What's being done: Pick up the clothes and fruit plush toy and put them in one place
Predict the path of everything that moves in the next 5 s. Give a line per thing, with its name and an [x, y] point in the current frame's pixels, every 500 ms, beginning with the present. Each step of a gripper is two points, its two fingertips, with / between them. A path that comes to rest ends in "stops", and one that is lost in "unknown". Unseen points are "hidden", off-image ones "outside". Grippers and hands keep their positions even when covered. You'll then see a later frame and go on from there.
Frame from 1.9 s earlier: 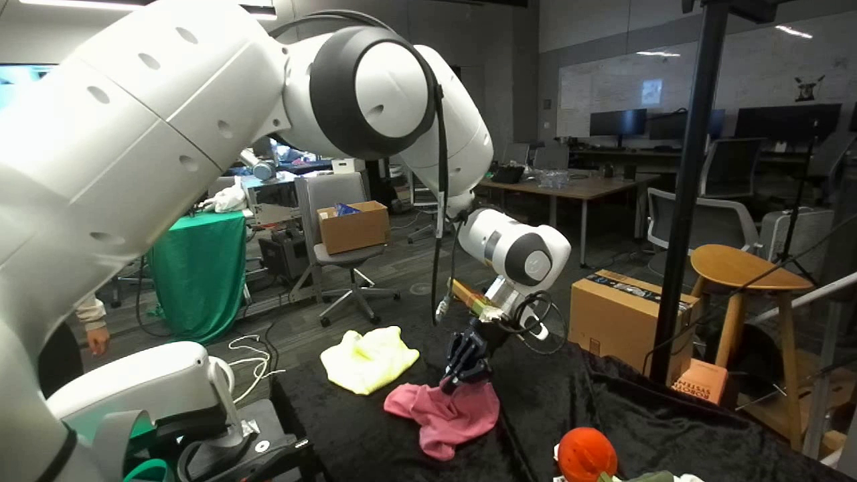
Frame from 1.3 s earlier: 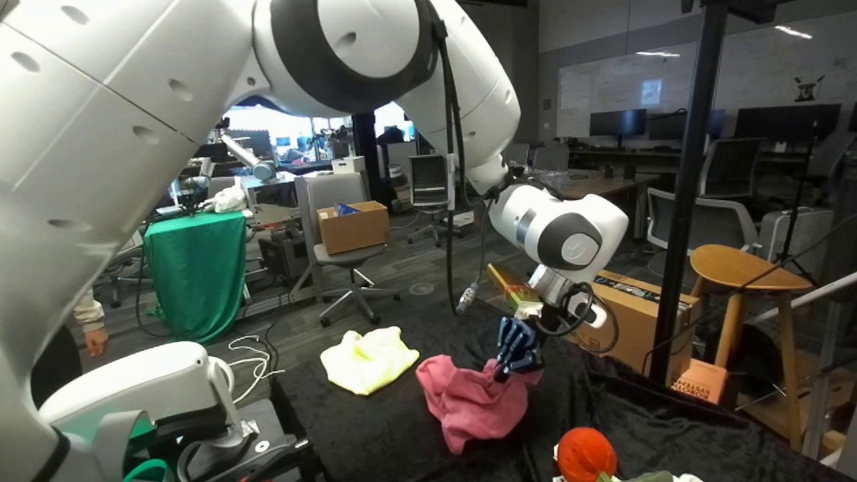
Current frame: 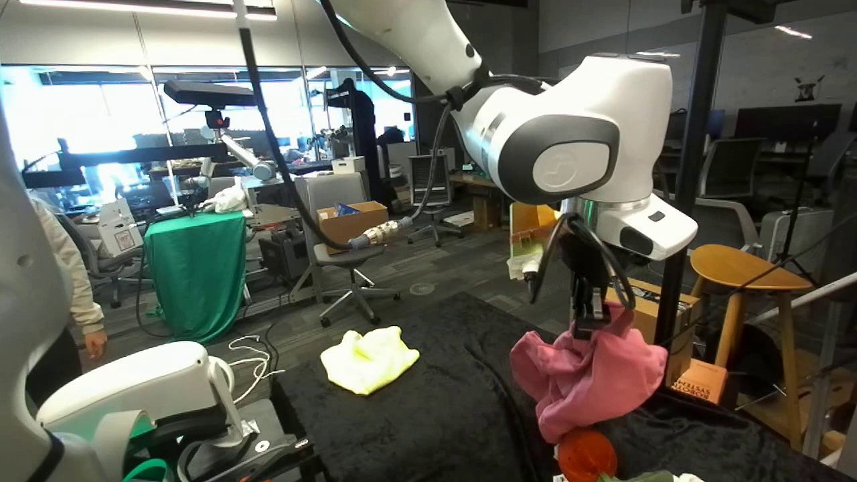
pink garment: [588, 374] [599, 405] [611, 437] [608, 453] [599, 451] stops
gripper: [582, 338]/[581, 334] [601, 375]/[601, 371] [608, 419]/[612, 412] [590, 432]/[611, 403] [553, 384]/[564, 352] [492, 339]/[489, 318] [468, 332]/[453, 318] [456, 327]/[431, 318] [452, 334]/[421, 329] [433, 362]/[400, 357] [414, 353]/[381, 349]

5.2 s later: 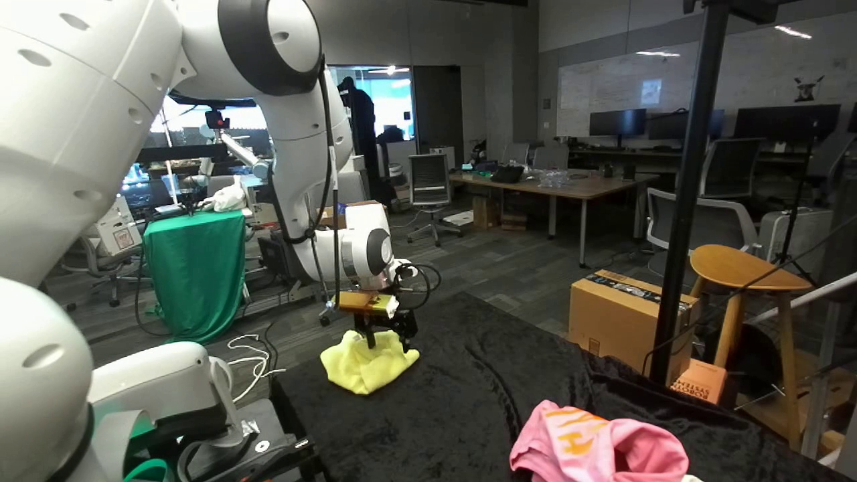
gripper: [405, 349]/[373, 345] [386, 333]/[355, 330] [369, 334]/[339, 332] [368, 337]/[342, 335] [362, 339]/[353, 338] [362, 342]/[359, 342] [373, 341]/[371, 341] [382, 342]/[370, 346] [389, 337]/[364, 347] [389, 345]/[371, 353] [382, 350]/[379, 352]

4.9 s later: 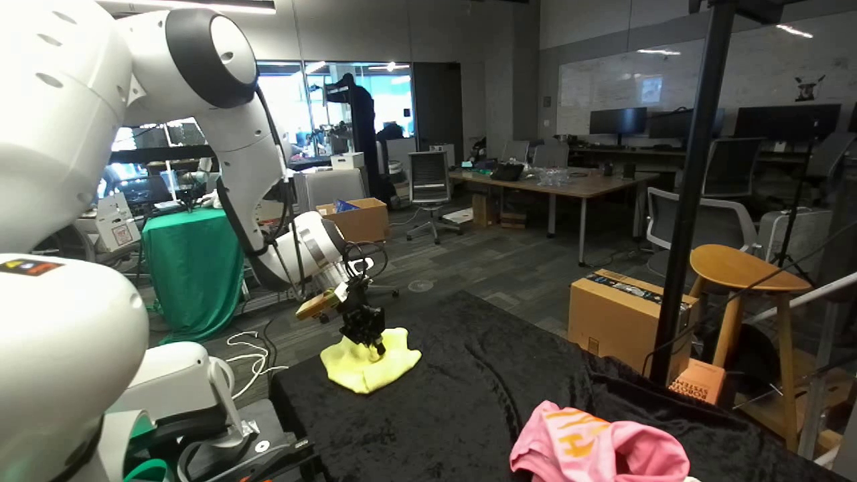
pink garment: [599, 451] [599, 451] [599, 451] [601, 452] [603, 453] [606, 454] [611, 455] [616, 457] [611, 457] stops
yellow cloth: [370, 360] [372, 358] [390, 351] [469, 360] [549, 369] [625, 379] [661, 406] [691, 432] [658, 442] [632, 450] [632, 451]
gripper: [383, 350]/[378, 352] [385, 349]/[384, 349] [416, 334]/[415, 335] [473, 319]/[473, 319] [555, 324]/[555, 324] [643, 370]/[643, 369] [686, 404]/[687, 402] [723, 442]/[727, 437] [707, 455]/[725, 429] [622, 418]/[622, 386] [533, 421]/[519, 390]

